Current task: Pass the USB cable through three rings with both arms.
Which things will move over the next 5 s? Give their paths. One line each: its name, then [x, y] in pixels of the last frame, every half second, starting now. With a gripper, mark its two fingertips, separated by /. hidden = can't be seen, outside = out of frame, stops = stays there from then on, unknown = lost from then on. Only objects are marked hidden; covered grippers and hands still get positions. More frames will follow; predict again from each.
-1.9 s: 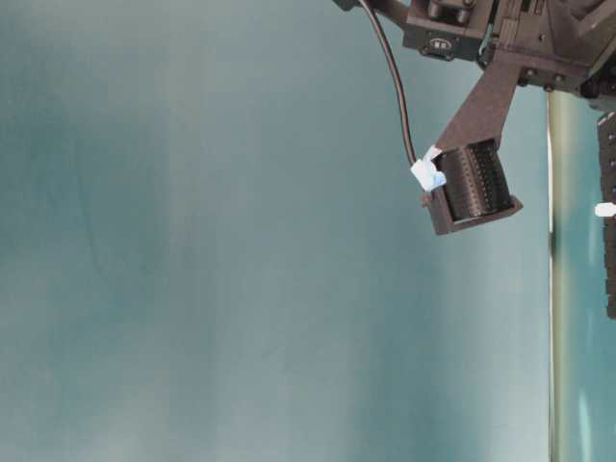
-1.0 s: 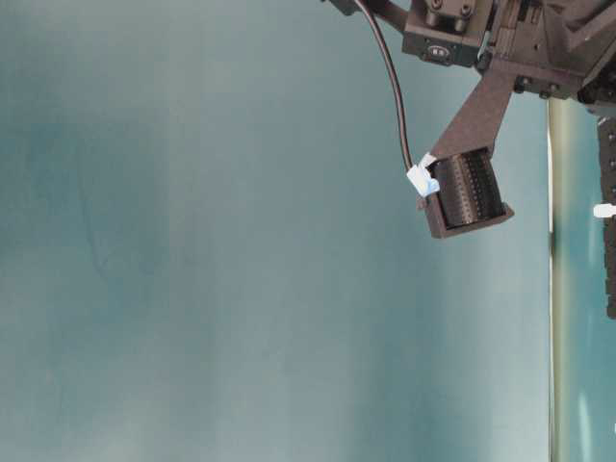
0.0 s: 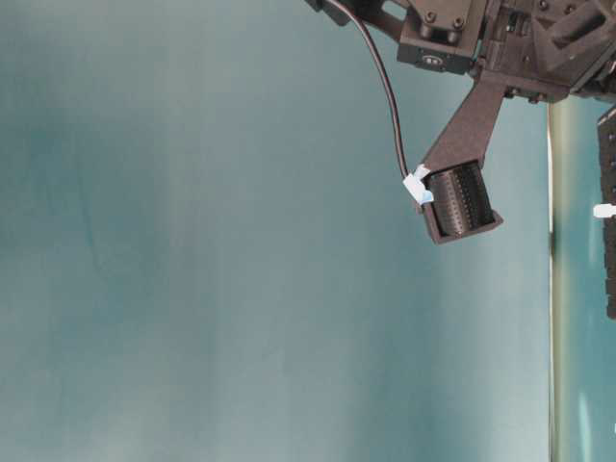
black USB cable: hidden hidden hidden hidden hidden [460, 54] [433, 13] hidden hidden hidden hidden
right gripper: outside outside outside outside [569, 62]/[570, 54] [487, 35]/[489, 28] outside outside outside outside outside

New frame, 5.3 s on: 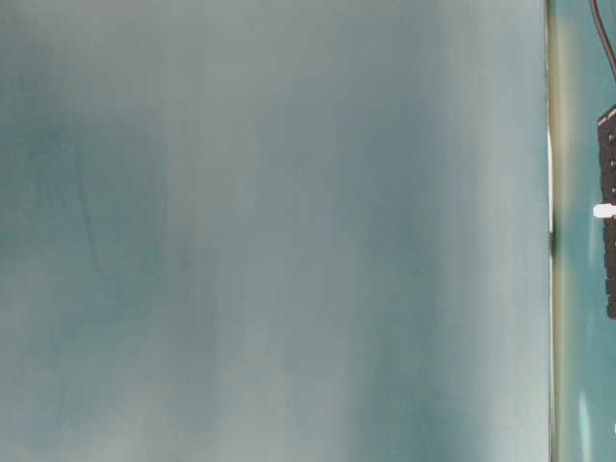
left gripper: outside outside outside [255, 456]/[260, 457] [291, 412]/[299, 415] [369, 305]/[376, 309] [504, 163]/[509, 167] [612, 35]/[612, 39] outside outside outside

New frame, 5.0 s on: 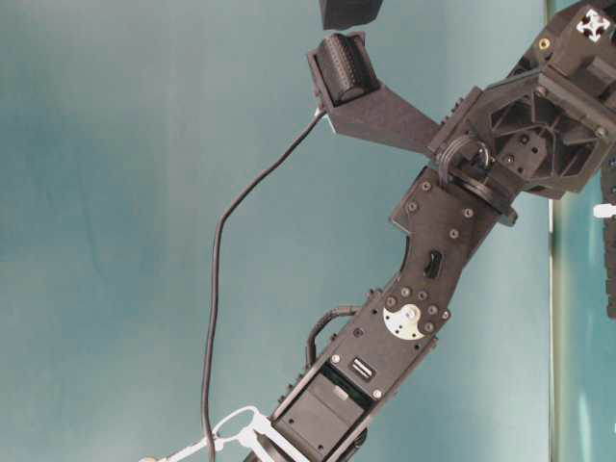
black USB cable: hidden hidden hidden [578, 35] [580, 35] [581, 35] [581, 36] [581, 38] [582, 46] [591, 77] [610, 129]
right gripper: outside outside outside [552, 13]/[582, 0] [568, 33]/[601, 11] [586, 30]/[614, 5] [598, 27]/[614, 13] [605, 26]/[614, 22] [609, 29]/[614, 26] [614, 41]/[614, 38] [614, 62]/[614, 59]
left gripper: outside outside outside [575, 56]/[582, 60] [577, 54]/[585, 58] [578, 54]/[586, 58] [578, 54]/[586, 58] [578, 54]/[587, 58] [579, 65]/[595, 66] [555, 127]/[575, 125] [486, 242]/[497, 246]

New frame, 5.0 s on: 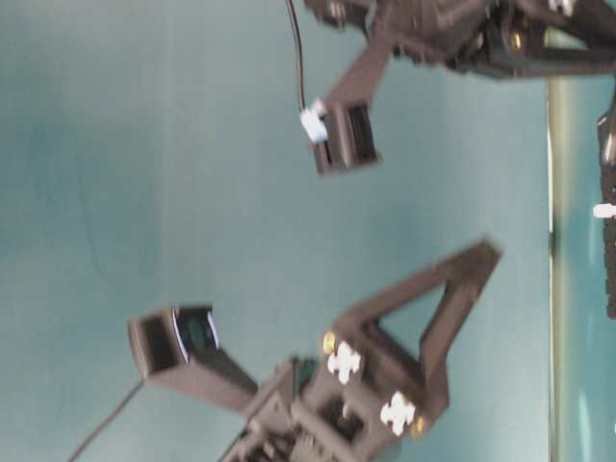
left gripper: [485, 244]/[496, 247] [497, 313]/[520, 316] [504, 324]/[528, 327] [507, 330]/[532, 334] [514, 325]/[540, 329] [525, 318]/[553, 320] [584, 275]/[614, 269] [614, 255]/[614, 258] [614, 251]/[614, 254] [614, 246]/[614, 251] [614, 279]/[614, 283]

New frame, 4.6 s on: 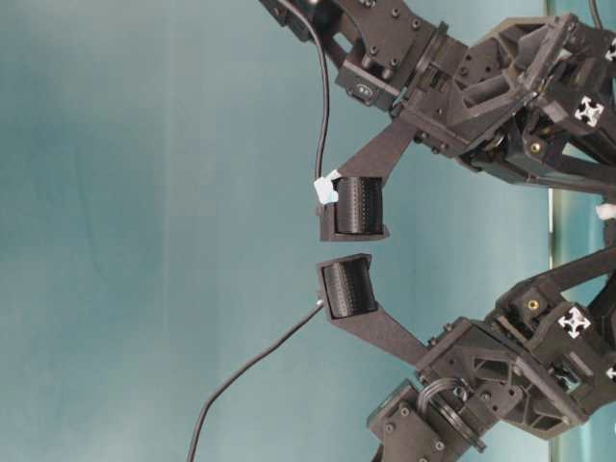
black USB cable: hidden hidden [576, 274] [574, 276] [573, 278] [573, 279] [575, 281] [575, 281] [577, 280] [580, 278] [599, 306]
right gripper: outside outside [555, 217]/[609, 218] [545, 239]/[599, 246] [551, 263]/[603, 270] [582, 273]/[600, 274] [591, 275]/[598, 272] [591, 275]/[598, 272] [593, 275]/[599, 272] [594, 274]/[601, 271] [612, 267]/[613, 263]
left gripper: [614, 245]/[614, 250] [614, 286]/[614, 290] [589, 304]/[596, 308] [570, 307]/[581, 311] [570, 308]/[579, 312] [570, 308]/[579, 312] [572, 310]/[581, 314] [572, 310]/[581, 314] [560, 304]/[580, 307] [549, 298]/[578, 301] [495, 322]/[521, 329]

